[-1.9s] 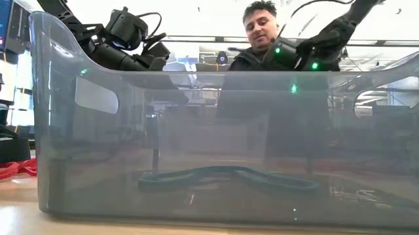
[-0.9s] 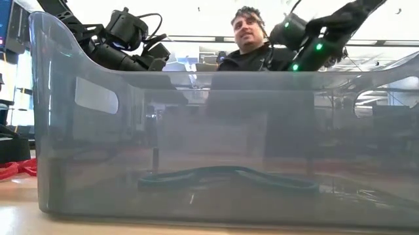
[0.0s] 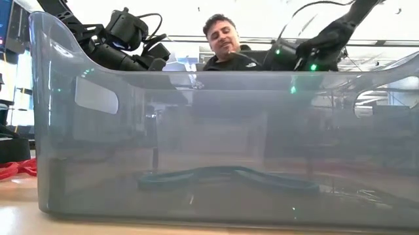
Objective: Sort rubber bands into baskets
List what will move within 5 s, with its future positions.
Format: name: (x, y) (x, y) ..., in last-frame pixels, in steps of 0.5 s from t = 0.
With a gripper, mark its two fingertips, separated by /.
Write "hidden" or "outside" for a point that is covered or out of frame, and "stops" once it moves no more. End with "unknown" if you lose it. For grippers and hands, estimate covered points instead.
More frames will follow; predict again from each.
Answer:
robot's right gripper: (266, 138)/(275, 140) (268, 151)/(274, 152) (261, 125)/(261, 125) (262, 135)/(269, 137) (263, 150)/(268, 151) (261, 132)/(261, 132) (269, 105)/(269, 105) (280, 89)/(280, 89) (303, 105)/(303, 105) (312, 117)/(317, 115) (287, 120)/(289, 120)

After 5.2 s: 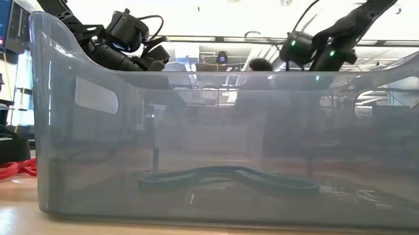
robot's right gripper: (283, 133)/(284, 133) (277, 153)/(277, 152) (260, 118)/(260, 118) (259, 106)/(259, 106) (269, 148)/(268, 146) (267, 144)/(267, 144) (250, 103)/(250, 103) (269, 127)/(269, 127) (274, 151)/(273, 150) (272, 147)/(271, 147) (255, 104)/(255, 104)

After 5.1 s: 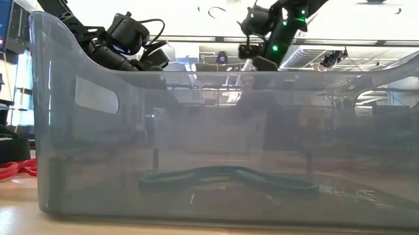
robot's left gripper: (184, 100)/(184, 100) (185, 99)/(185, 99) (185, 98)/(185, 98) (186, 98)/(186, 98) (186, 98)/(186, 98) (187, 95)/(187, 95) (185, 76)/(185, 76) (156, 77)/(156, 76) (112, 104)/(111, 98) (100, 134)/(101, 128) (97, 146)/(97, 141)
robot's right gripper: (248, 97)/(248, 97) (219, 75)/(219, 75) (219, 100)/(219, 100) (217, 113)/(217, 113) (215, 113)/(220, 114) (220, 94)/(221, 94) (228, 88)/(228, 88) (243, 74)/(243, 74) stops

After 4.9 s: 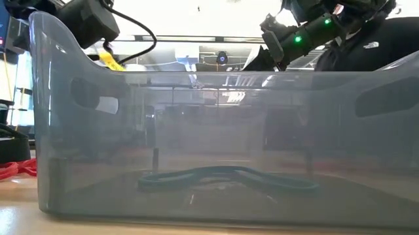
robot's left gripper: (97, 145)/(96, 141) (110, 134)/(110, 134) (160, 100)/(160, 100) (189, 84)/(189, 84) (203, 106)/(203, 106) (200, 117)/(200, 117) (201, 115)/(203, 115) (201, 110)/(202, 110) (210, 93)/(210, 93) (195, 60)/(195, 60) (144, 67)/(144, 67)
robot's right gripper: (242, 73)/(242, 73) (242, 73)/(242, 73) (242, 74)/(242, 74) (242, 74)/(242, 74) (243, 75)/(243, 75) (243, 75)/(243, 75) (244, 77)/(244, 77) (244, 78)/(244, 78) (244, 78)/(244, 78) (244, 79)/(244, 79) (246, 82)/(246, 82)

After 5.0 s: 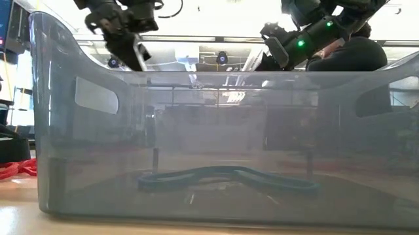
robot's left gripper: (144, 67)/(144, 67) (109, 86)/(109, 86) (30, 80)/(30, 80) outside outside outside (1, 82)/(0, 82) (101, 69)/(101, 69) (177, 69)/(177, 69) (203, 92)/(203, 92) (200, 116)/(200, 116)

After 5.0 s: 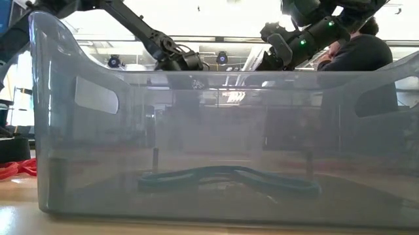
robot's left gripper: (200, 116)/(200, 116) (204, 114)/(205, 113) (204, 101)/(204, 100) (200, 86)/(199, 84) (142, 65)/(137, 58) (56, 70)/(42, 56) (31, 113)/(15, 103) (19, 141)/(6, 139) (64, 119)/(64, 119) (178, 81)/(178, 81) (206, 84)/(206, 84)

